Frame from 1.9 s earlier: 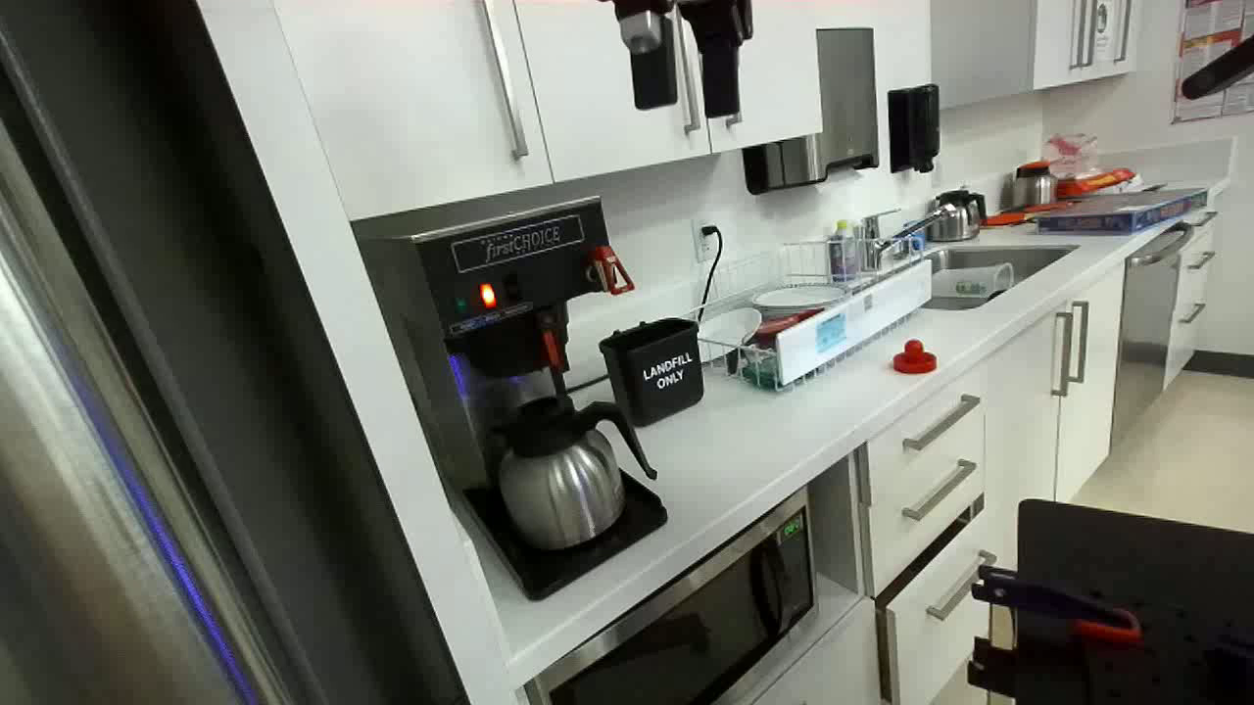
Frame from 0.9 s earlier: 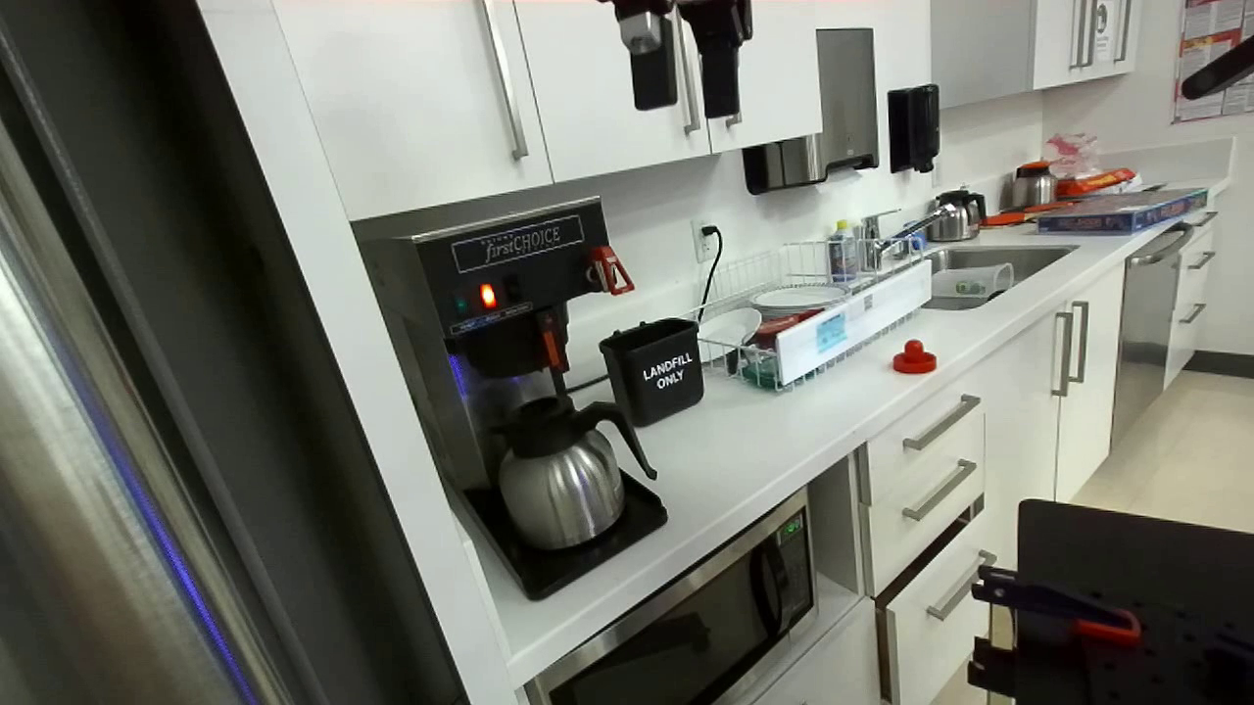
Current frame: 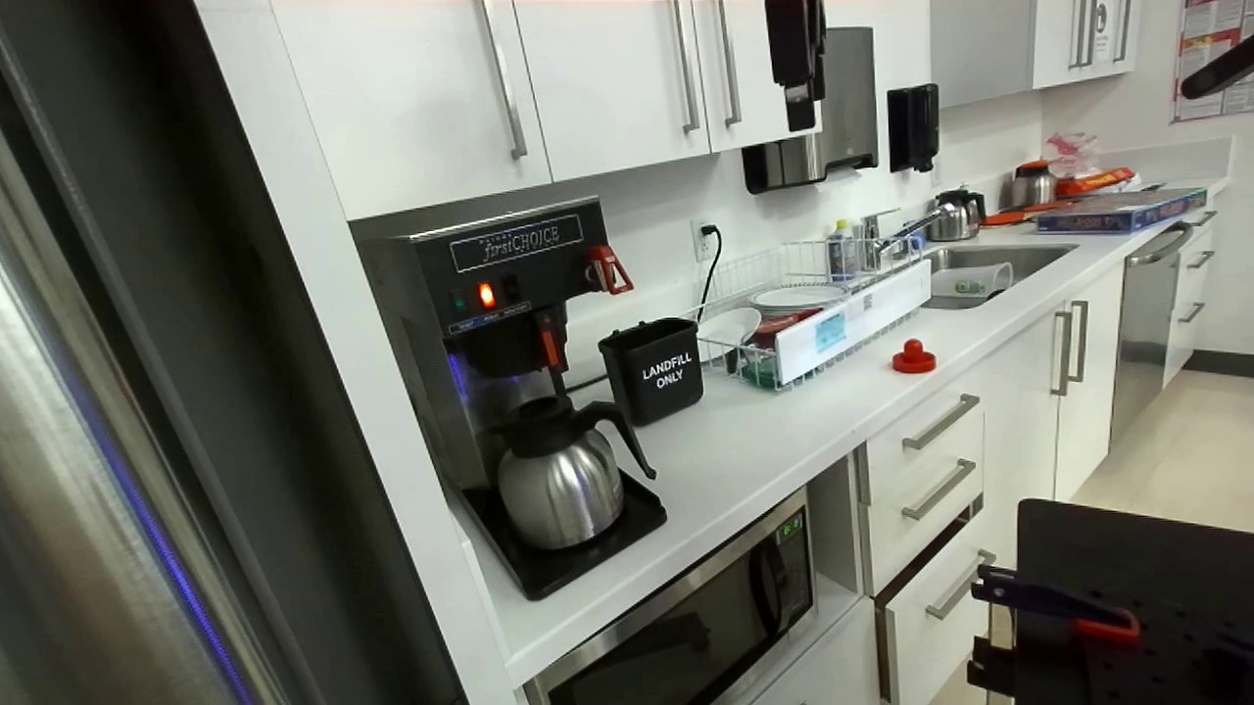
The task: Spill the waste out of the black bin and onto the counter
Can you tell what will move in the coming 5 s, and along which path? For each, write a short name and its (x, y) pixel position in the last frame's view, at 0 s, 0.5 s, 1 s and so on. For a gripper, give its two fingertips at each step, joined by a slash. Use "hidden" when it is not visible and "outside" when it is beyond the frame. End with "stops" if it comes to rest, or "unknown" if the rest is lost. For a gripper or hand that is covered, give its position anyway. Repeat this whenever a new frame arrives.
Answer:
gripper: (809, 103)/(800, 129) (809, 131)/(789, 157) (805, 145)/(774, 173) (786, 202)/(746, 227) (775, 204)/(735, 232) (750, 220)/(709, 243) (727, 248)/(688, 270) (716, 279)/(677, 296) (712, 287)/(674, 303) (713, 307)/(675, 322) (713, 315)/(673, 325)

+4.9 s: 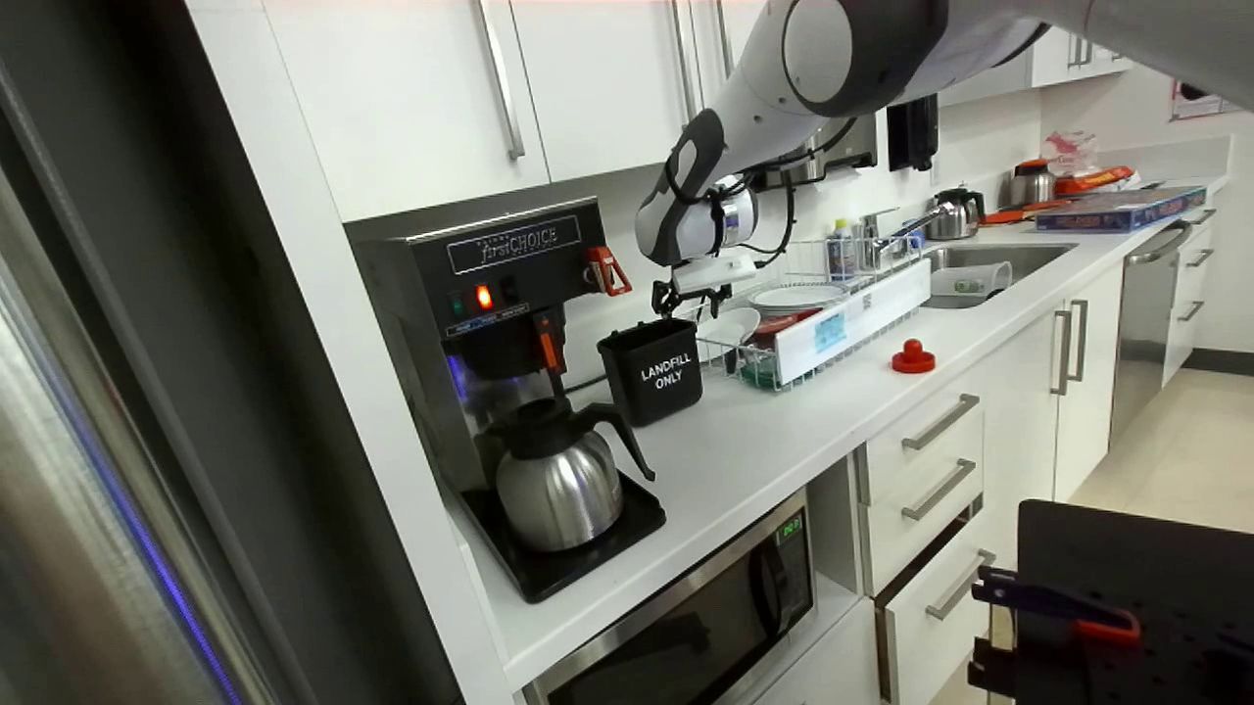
black landfill bin: (652, 370) (652, 370) (652, 370) (649, 364) (654, 346) (661, 327) (668, 315) (666, 319) (656, 309) (710, 263) (695, 230)
crumpled white paper: hidden hidden hidden hidden hidden hidden hidden hidden hidden (728, 287) (716, 254)
gripper: (713, 314)/(672, 324) (718, 329)/(681, 338) (705, 342)/(691, 346) (697, 344)/(693, 345) (703, 311)/(700, 313) (696, 289)/(694, 292) (702, 278)/(700, 280) (700, 279)/(698, 282) (692, 265)/(690, 268) (736, 212)/(736, 215) (705, 172)/(705, 176)

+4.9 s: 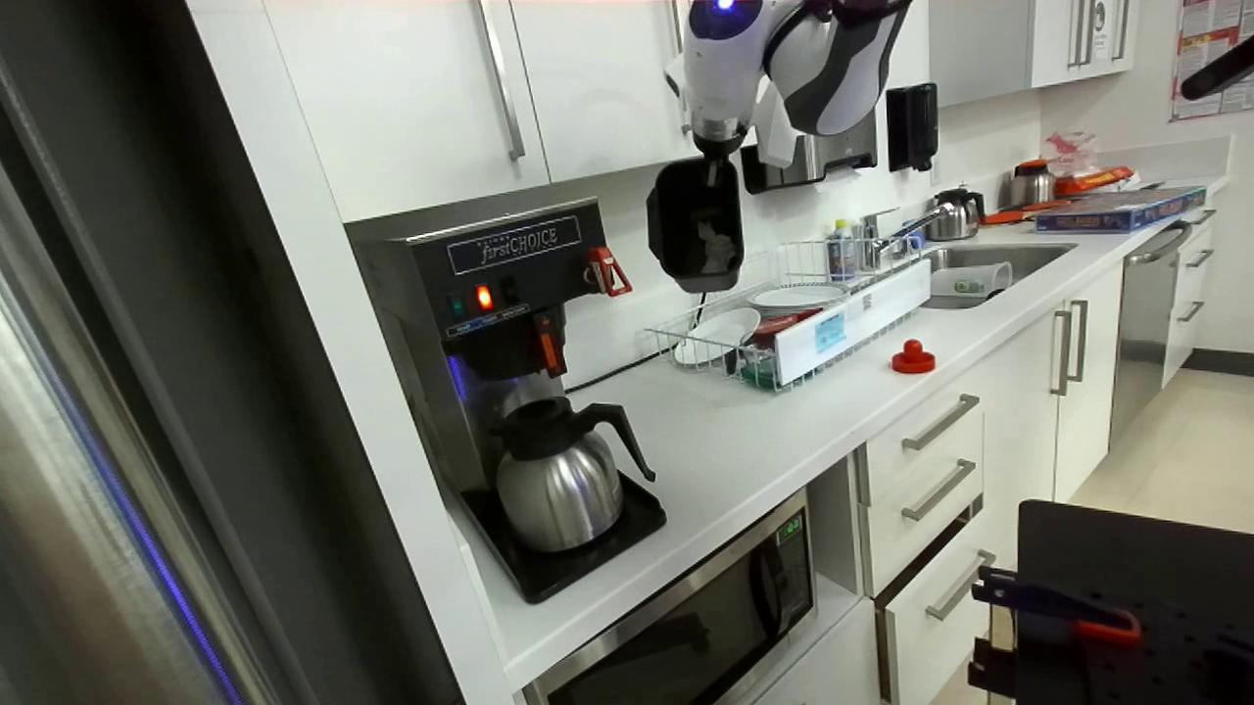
black landfill bin: (696, 225) (688, 258) (699, 262) (710, 264) (699, 257) (704, 265) (708, 272) (712, 279) (713, 263) (724, 252) (730, 277)
crumpled white paper: (717, 251) (706, 278) (713, 281) (721, 282) hidden (756, 497) (742, 491) (725, 483) stops
gripper: (714, 172)/(713, 176) (694, 204)/(694, 208) (731, 221)/(731, 226) (718, 205)/(718, 209) (704, 190)/(705, 194) (710, 200)/(710, 204) (720, 210)/(721, 214) (727, 225)/(728, 229) (733, 203)/(732, 207) (755, 190)/(754, 195) (760, 191)/(759, 195)

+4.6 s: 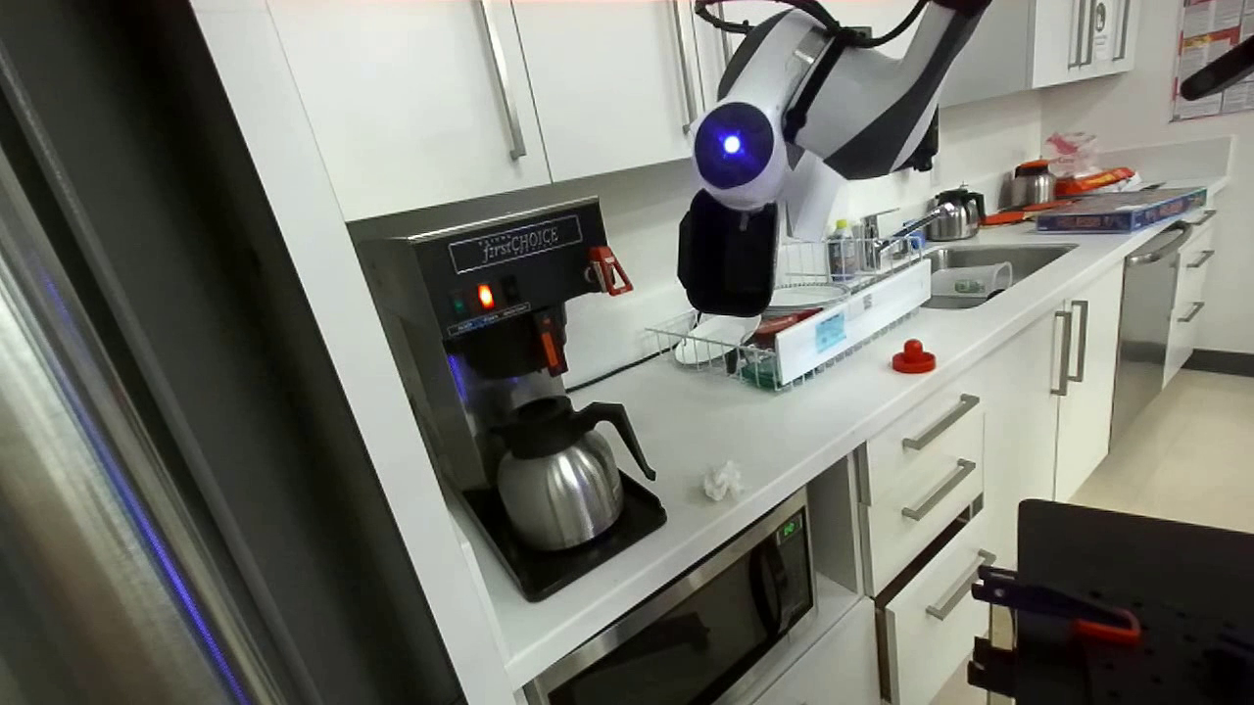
black landfill bin: (727, 251) (730, 283) (734, 316) (736, 346) (719, 343) (702, 340) (686, 338) (670, 347) (656, 355) (657, 362) (658, 368)
gripper: (758, 193)/(757, 198) (761, 197)/(760, 201) (771, 249)/(769, 253) (785, 303)/(782, 306) (758, 305)/(755, 307) (761, 317)/(758, 319) (745, 306)/(741, 307) (728, 312)/(724, 313) (710, 333)/(706, 333) (710, 336)/(706, 337) (708, 346)/(704, 346)

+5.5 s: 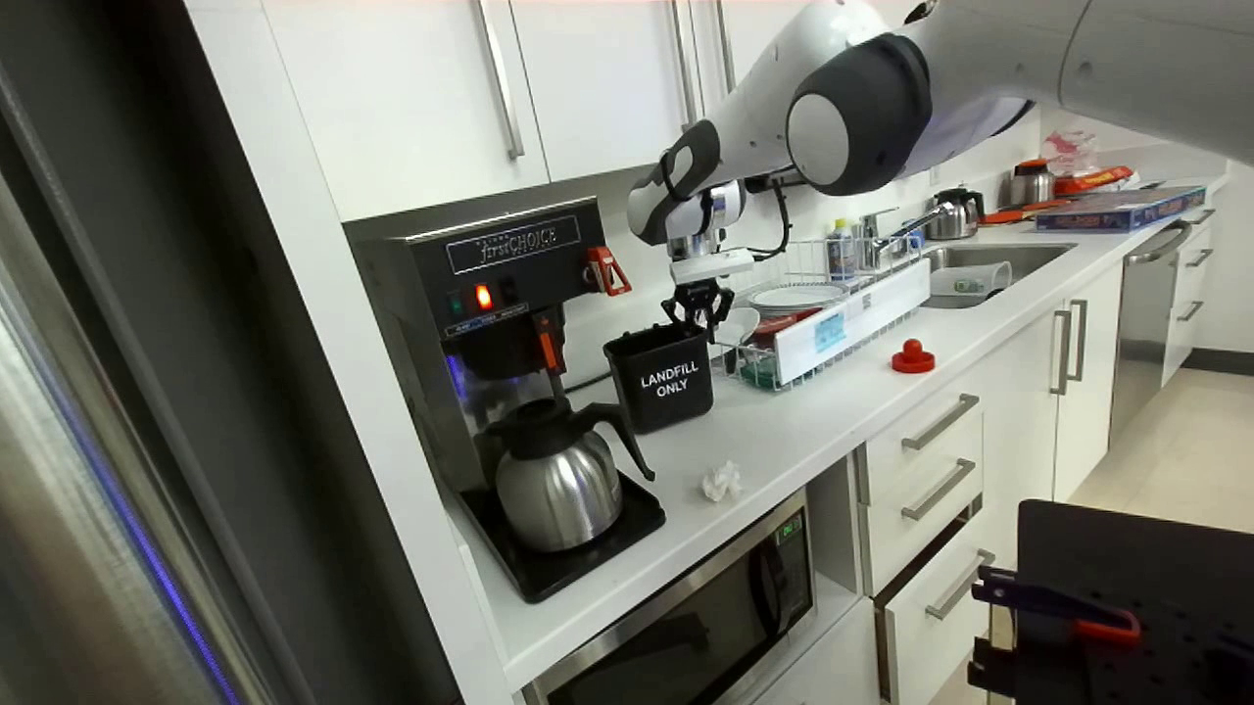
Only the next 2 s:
gripper: (711, 342)/(696, 345) (718, 319)/(680, 328) (719, 283)/(679, 293) (733, 268)/(695, 281) (776, 248)/(740, 267)

